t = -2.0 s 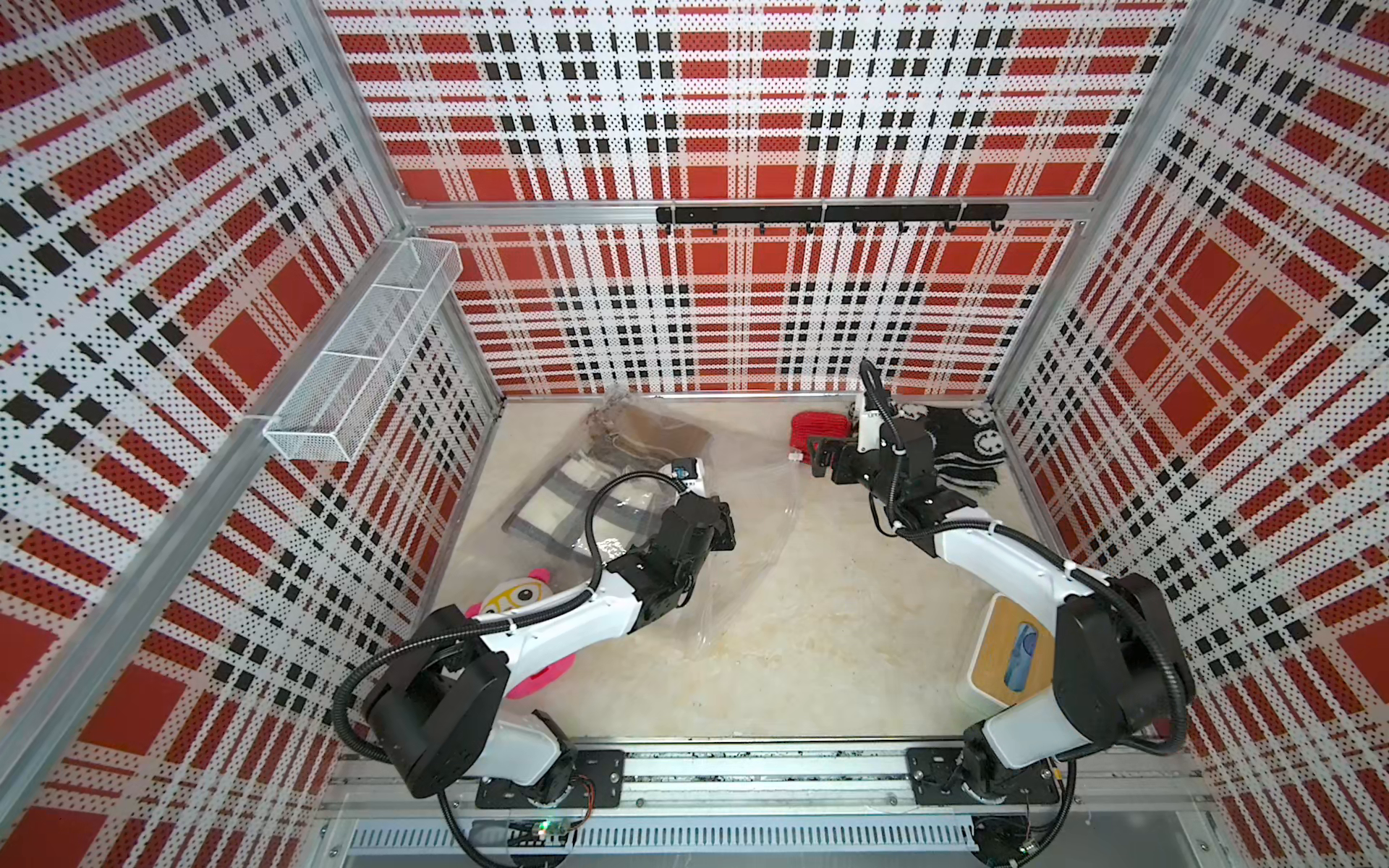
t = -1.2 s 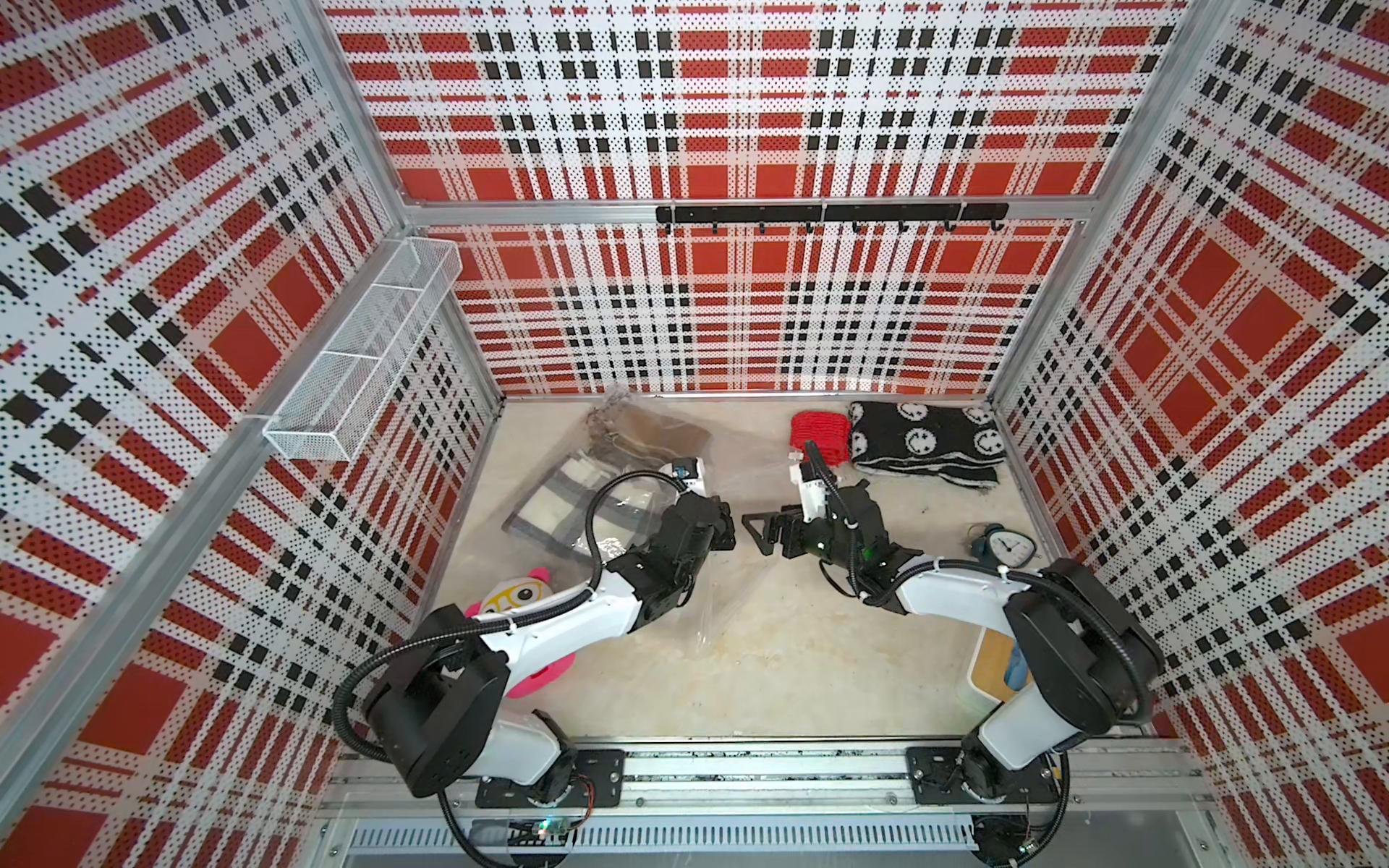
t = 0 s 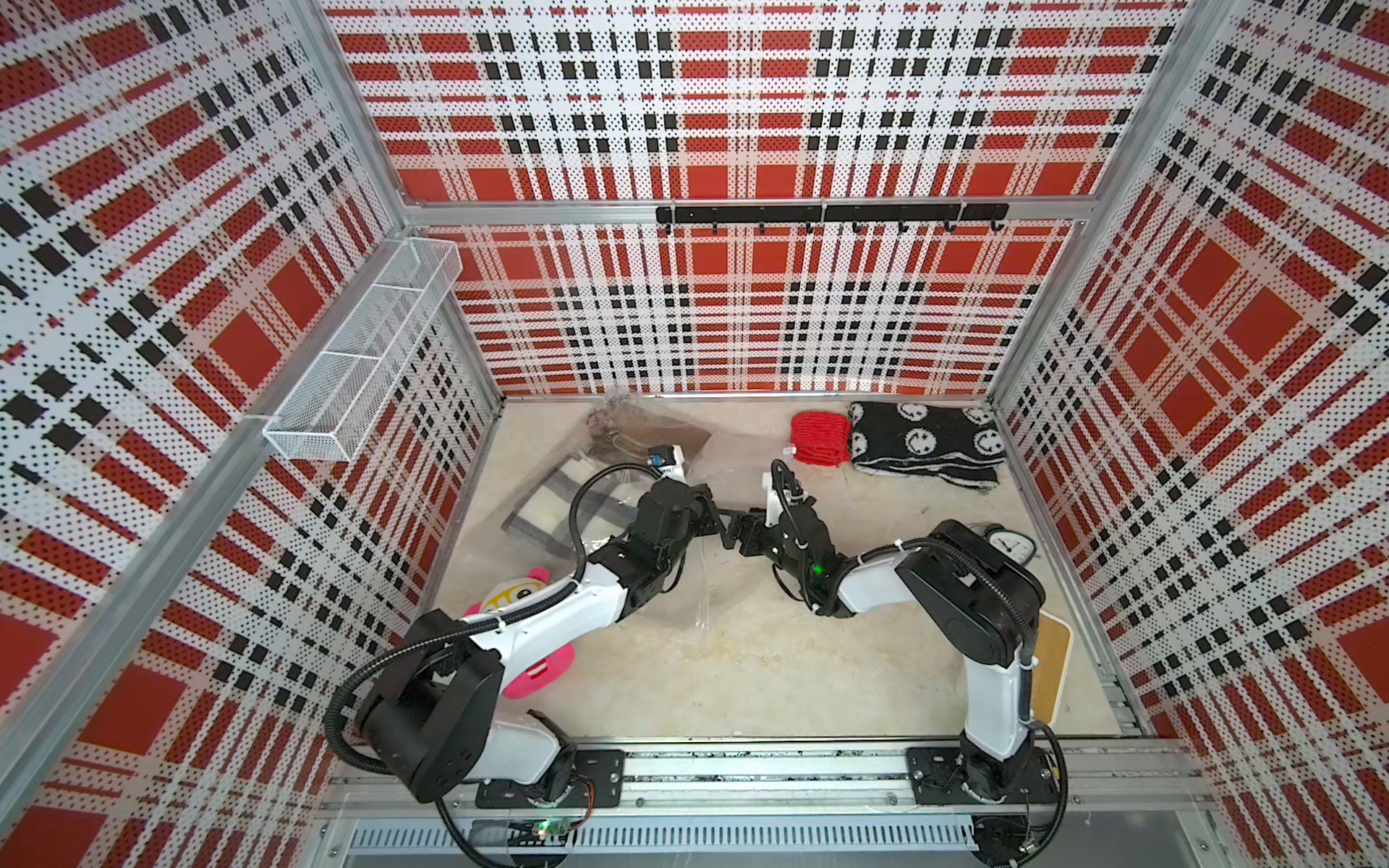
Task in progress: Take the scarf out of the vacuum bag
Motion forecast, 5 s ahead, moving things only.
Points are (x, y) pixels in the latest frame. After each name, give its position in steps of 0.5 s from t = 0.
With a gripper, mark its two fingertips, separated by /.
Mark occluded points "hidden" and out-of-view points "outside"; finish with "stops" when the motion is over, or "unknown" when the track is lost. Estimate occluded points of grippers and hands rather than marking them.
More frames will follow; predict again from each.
brown fringed scarf: (647, 436) (647, 436) (647, 436) (647, 436) (647, 436) (647, 436) (648, 437) (655, 443) (675, 466) (694, 484) (703, 493)
robot's right gripper: (714, 512)/(749, 512) (705, 491)/(732, 494) (682, 513)/(707, 511) (680, 474)/(704, 479) (678, 483)/(704, 490) (670, 472)/(697, 481) (670, 461)/(682, 465) (684, 472)/(686, 473) (696, 490)/(699, 491) (711, 507)/(715, 508) (718, 515)/(722, 515)

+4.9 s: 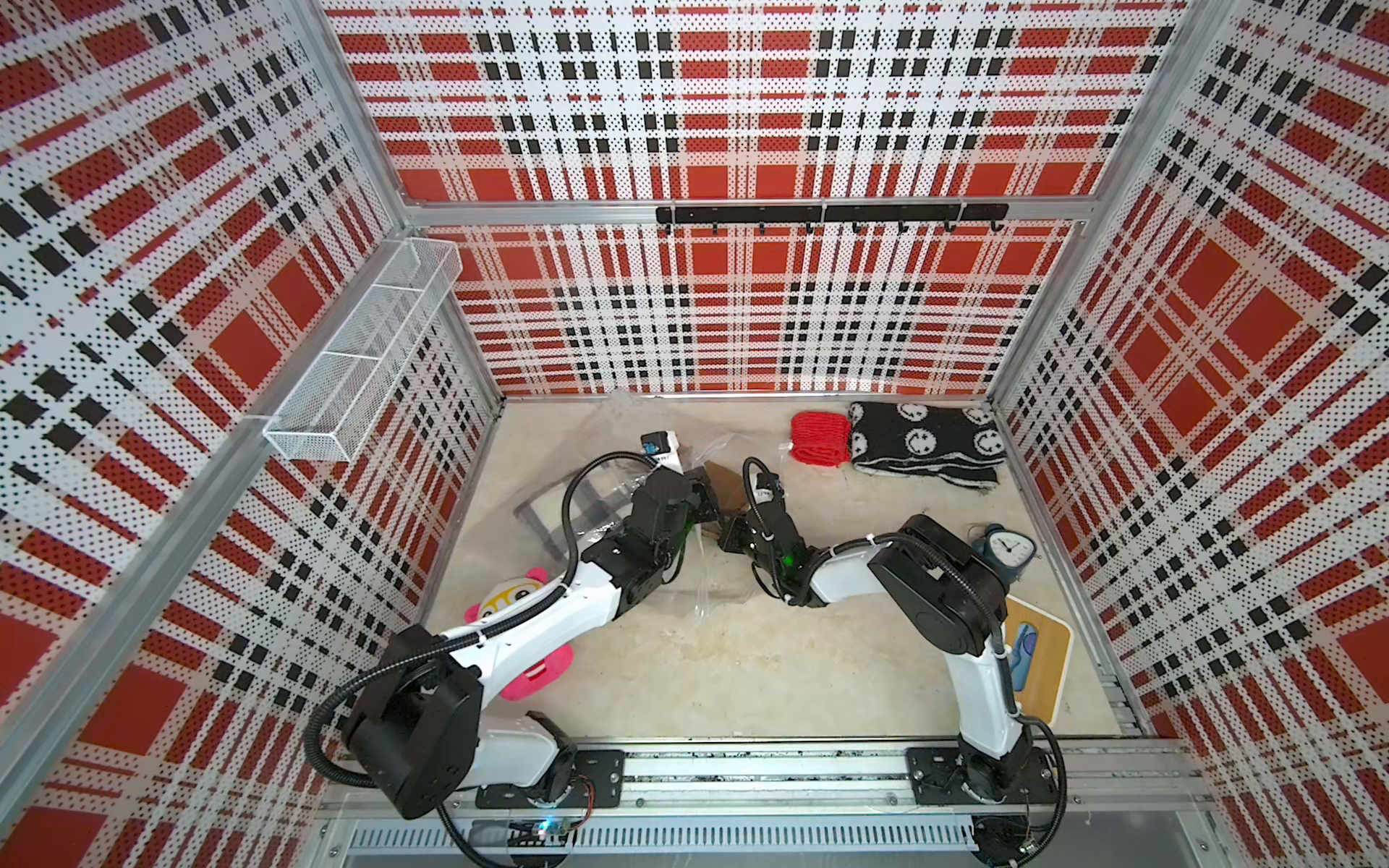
brown fringed scarf: (703, 493) (703, 493) (708, 495) (711, 497) (714, 500) (719, 503) (726, 506) (734, 510) (734, 511) (740, 517) (761, 529)
robot's right gripper: (719, 515)/(722, 515) (718, 516)/(722, 516) (712, 516)/(743, 519) (716, 510)/(750, 514) (736, 512)/(739, 512) (755, 522)/(760, 522) (739, 526)/(772, 529) (742, 541)/(777, 544) (746, 534)/(759, 536) (762, 539)/(772, 539) (797, 554)/(808, 554)

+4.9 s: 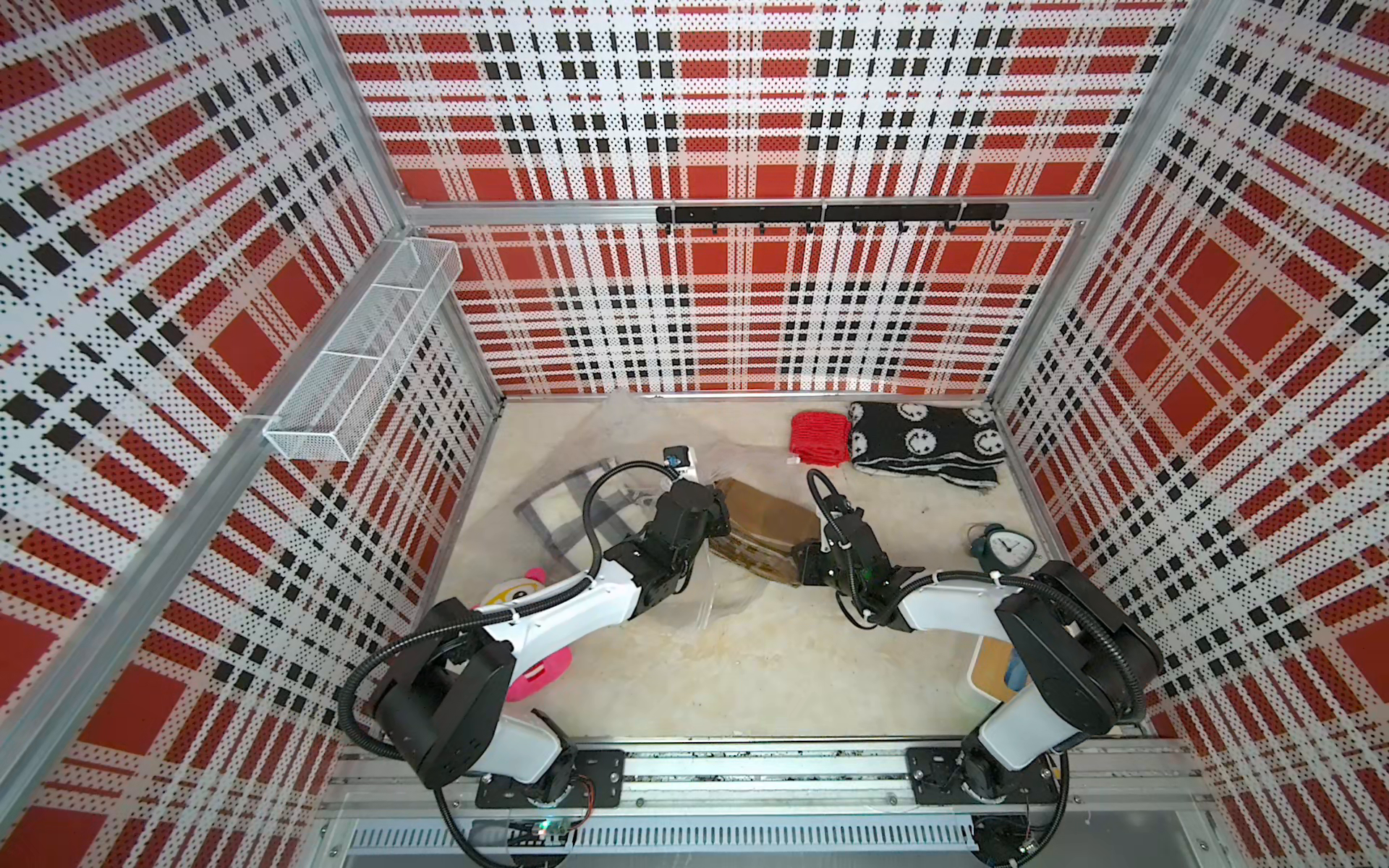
brown fringed scarf: (757, 527) (777, 535) (790, 539) stops
robot's right gripper: (792, 551)/(803, 552) (822, 553)/(835, 554) (865, 546)/(881, 549) (840, 555)/(865, 558) (837, 522)/(865, 525) (783, 553)/(804, 550) (753, 534)/(771, 531) (740, 540)/(767, 532) (740, 554)/(770, 542) (735, 526)/(781, 511) (746, 545)/(774, 536)

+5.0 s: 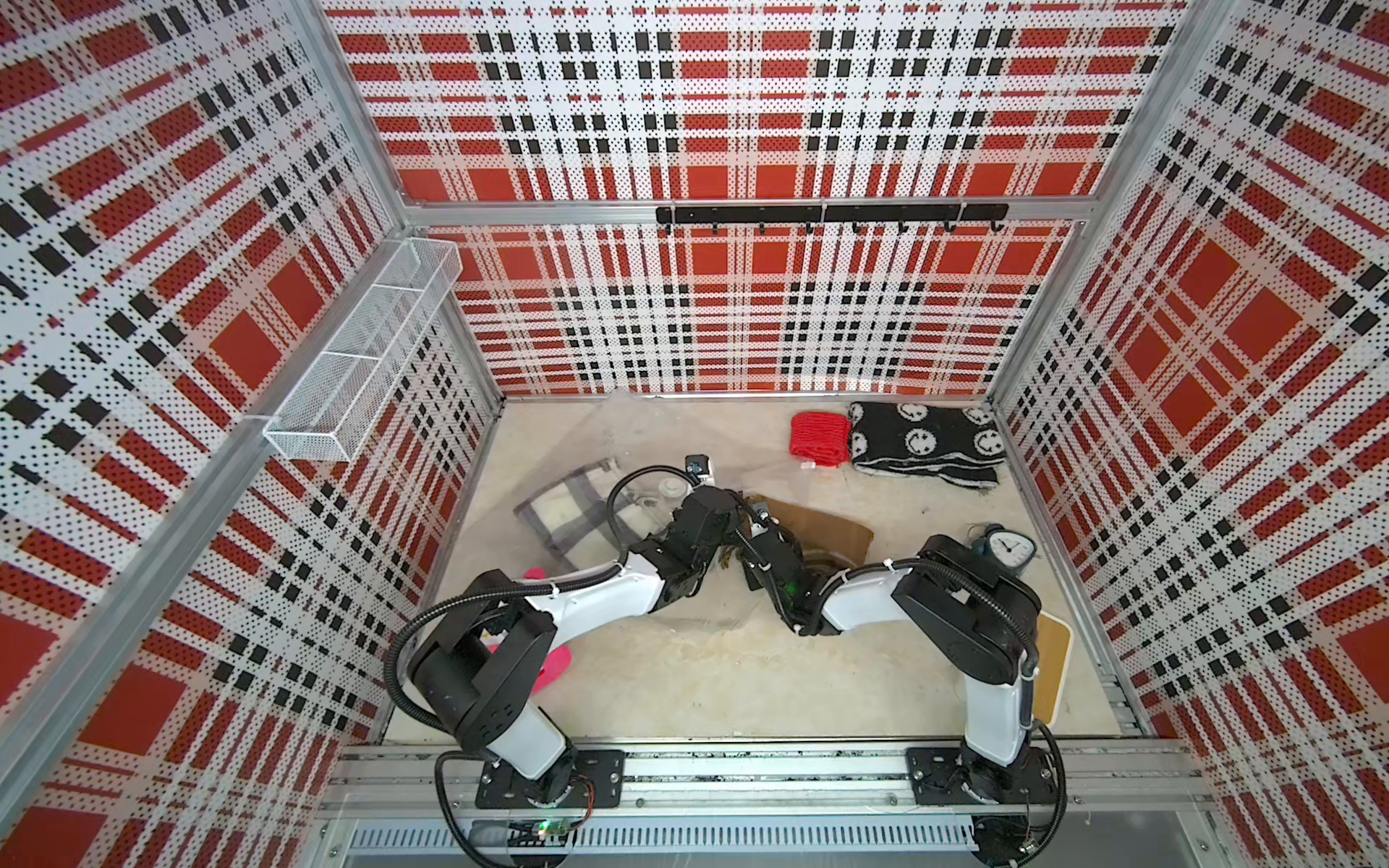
brown fringed scarf: (796, 540) (827, 542) (838, 544) (842, 545) (842, 545) (842, 545) (842, 545) (842, 545) (840, 540) (857, 534) (882, 523)
robot's right gripper: (746, 545)/(774, 536) (783, 550)/(807, 544) (799, 553)/(836, 544) (804, 521)/(856, 519) (835, 530)/(870, 553) (835, 560)/(862, 595) (847, 569)/(866, 612) (850, 568)/(859, 602) (852, 565)/(855, 578) (878, 560)/(878, 563) (902, 545)/(902, 549)

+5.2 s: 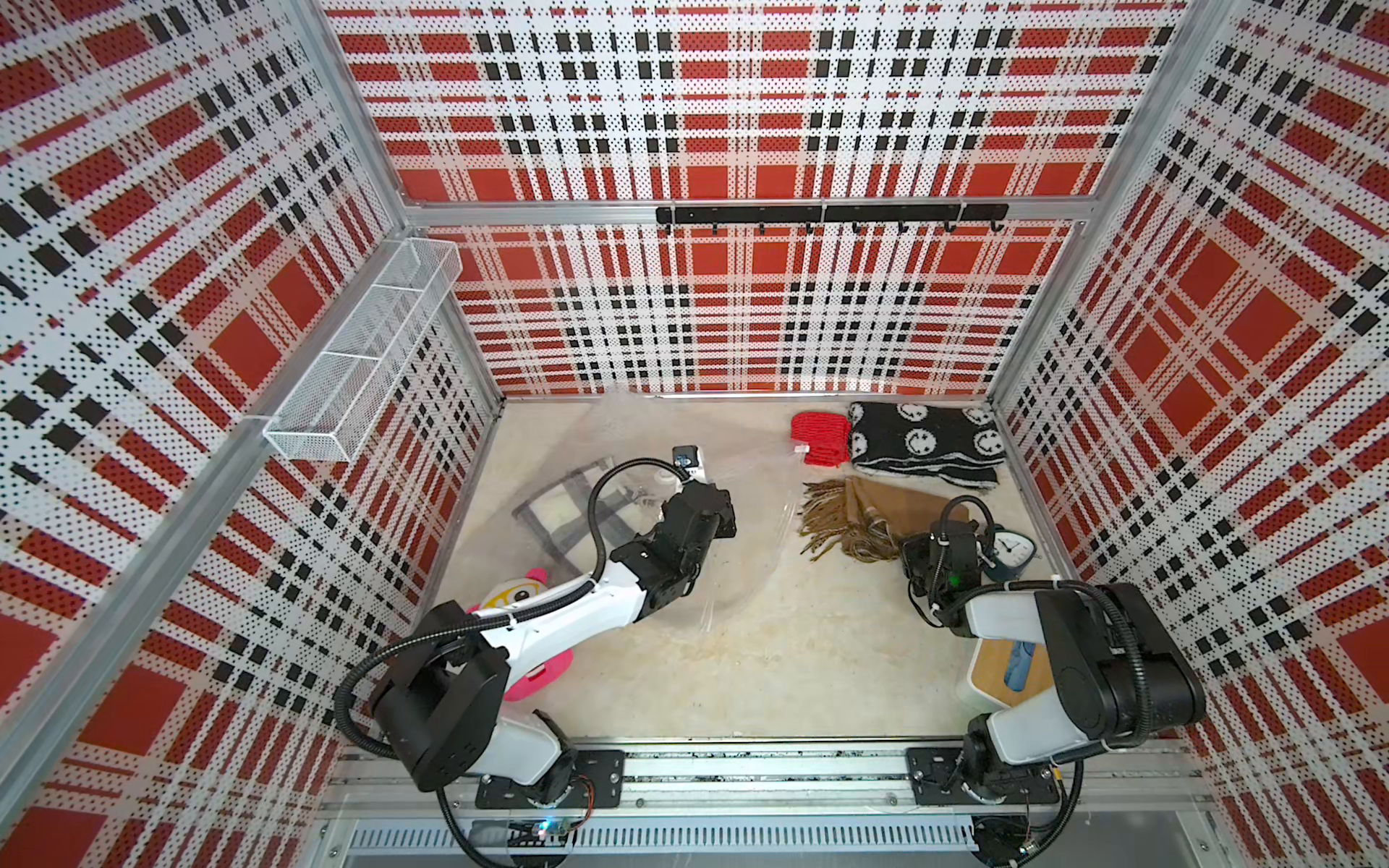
robot's right gripper: (908, 542)/(908, 546) (917, 531)/(918, 534) (914, 509)/(932, 547) (905, 483)/(936, 512) (881, 476)/(887, 480) (852, 506)/(853, 506) (836, 480)/(858, 485) (821, 467)/(851, 463) (767, 502)/(814, 481) (732, 529)/(766, 505) (715, 549)/(745, 529)

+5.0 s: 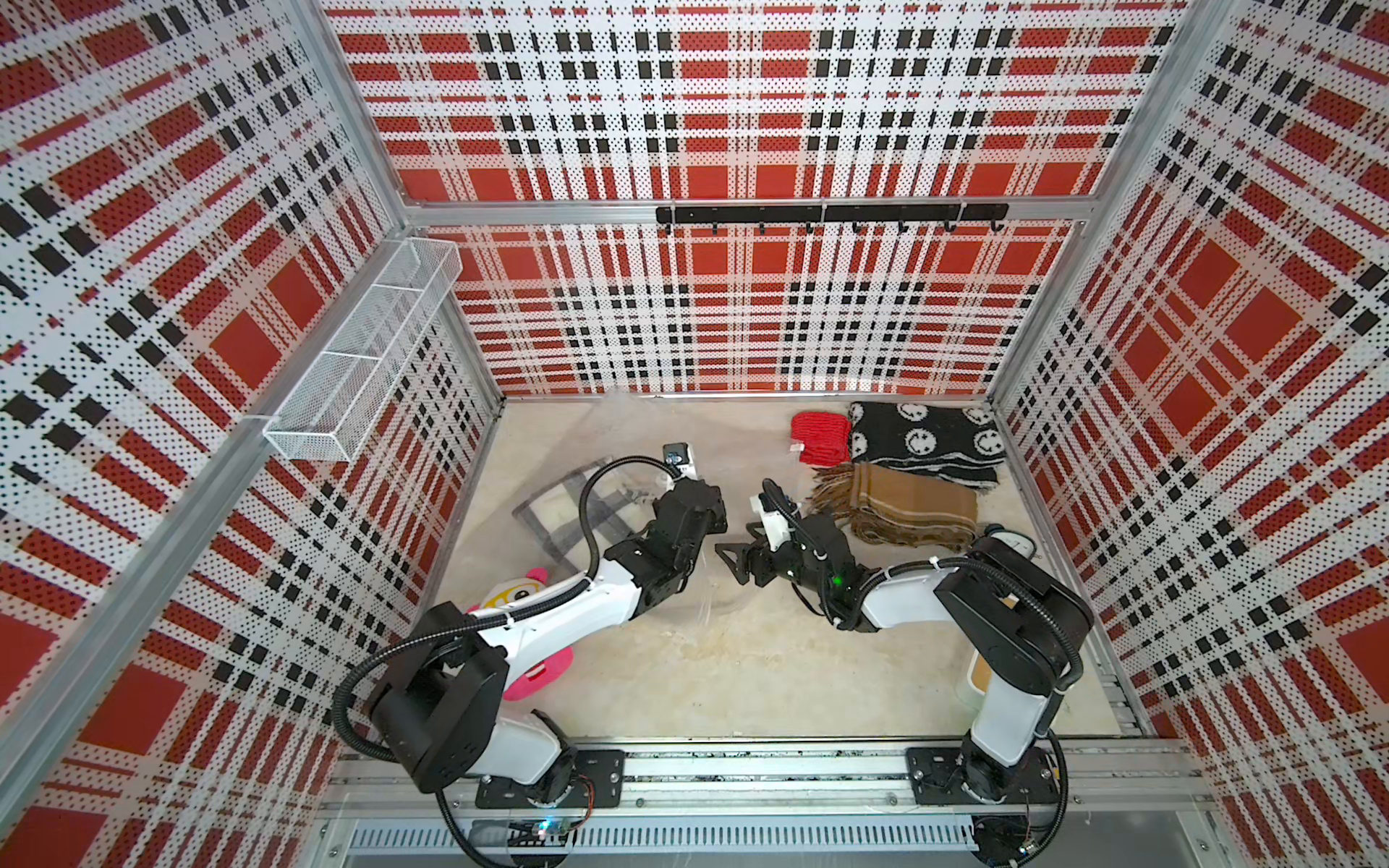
robot's right gripper: (715, 549)/(745, 529) (701, 551)/(729, 539) (675, 531)/(703, 526) (649, 539)/(677, 535) (638, 531)/(667, 529) (656, 532)/(663, 531) (688, 506)/(696, 505) (690, 517)/(718, 511) (697, 549)/(734, 538) (677, 554)/(712, 545) (656, 557)/(689, 550)

